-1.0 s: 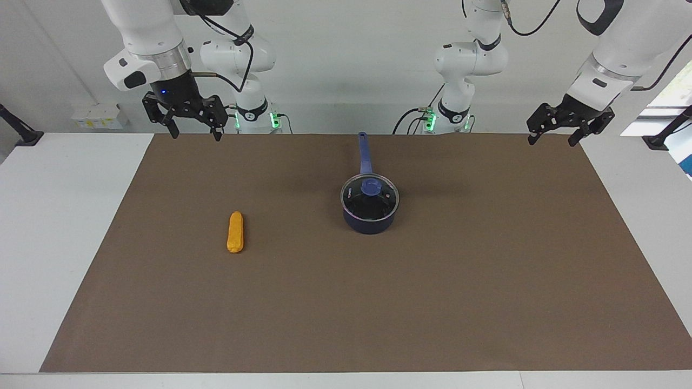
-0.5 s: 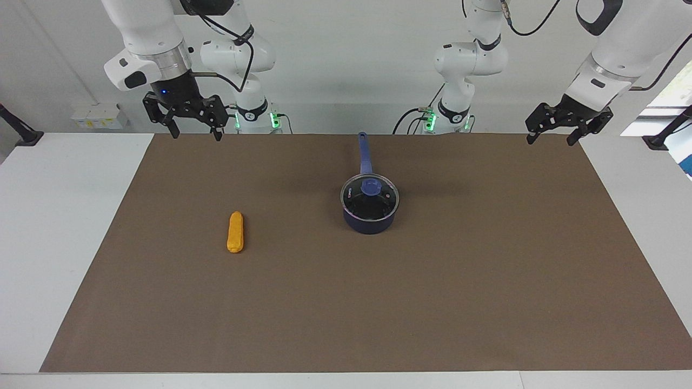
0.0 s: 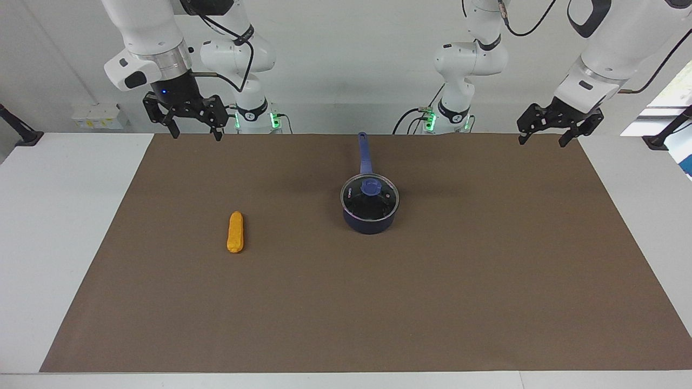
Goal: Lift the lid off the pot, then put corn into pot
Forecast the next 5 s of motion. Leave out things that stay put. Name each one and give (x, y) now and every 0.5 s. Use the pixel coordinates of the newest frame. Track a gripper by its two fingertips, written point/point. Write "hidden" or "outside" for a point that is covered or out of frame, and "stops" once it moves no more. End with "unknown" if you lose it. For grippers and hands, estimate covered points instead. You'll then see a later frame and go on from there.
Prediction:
glass lid with blue knob: (370, 196) (370, 196) (370, 196) (370, 196) (370, 196) (370, 196) (370, 196) (371, 196) (384, 199) (425, 211) (484, 224)
yellow corn cob: (236, 232) (236, 232) (236, 232) (236, 232) (236, 232) (236, 232) (236, 232) (236, 232) (236, 233) (236, 233) (258, 222)
robot's left gripper: (524, 141)/(562, 143) (493, 155)/(530, 159) (450, 181)/(485, 185) (403, 198)/(436, 201) (360, 191)/(392, 192) (358, 196)/(388, 197) (360, 197)/(382, 197) (363, 198)/(379, 198) (376, 202)/(390, 202) (415, 213)/(430, 214) (479, 224)/(495, 227)
robot's right gripper: (178, 135)/(218, 138) (178, 135)/(218, 138) (178, 135)/(218, 138) (178, 135)/(218, 138) (177, 138)/(217, 140) (185, 167)/(223, 170) (205, 219)/(239, 220) (217, 235)/(248, 234) (222, 241)/(251, 238) (231, 242)/(244, 241) (246, 227)/(260, 226)

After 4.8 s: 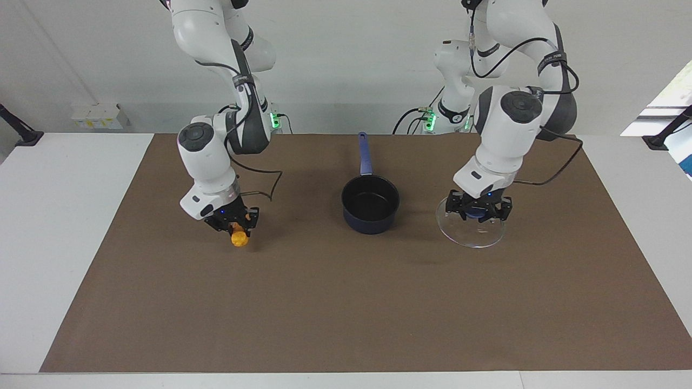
glass lid with blue knob: (472, 221) (508, 229) (518, 232) (519, 231) (517, 230) stops
yellow corn cob: (238, 230) (299, 206) (345, 190) (370, 196) (373, 203) (370, 207) stops
robot's left gripper: (461, 222)/(477, 224) (504, 229)/(520, 233) (513, 234)/(528, 238) (515, 231)/(529, 235) (512, 232)/(525, 235) (510, 232)/(524, 235) (503, 228)/(530, 235) (503, 231)/(533, 235) (505, 236)/(535, 235) (516, 221)/(548, 220) (536, 178)/(571, 178)
robot's right gripper: (234, 236)/(247, 235) (294, 211)/(307, 211) (343, 188)/(357, 187) (364, 202)/(377, 200) (366, 208)/(379, 207) (364, 212)/(377, 210) (356, 212)/(384, 208) (358, 204)/(388, 202) (303, 193)/(337, 196) (226, 173)/(262, 177) (187, 134)/(224, 140)

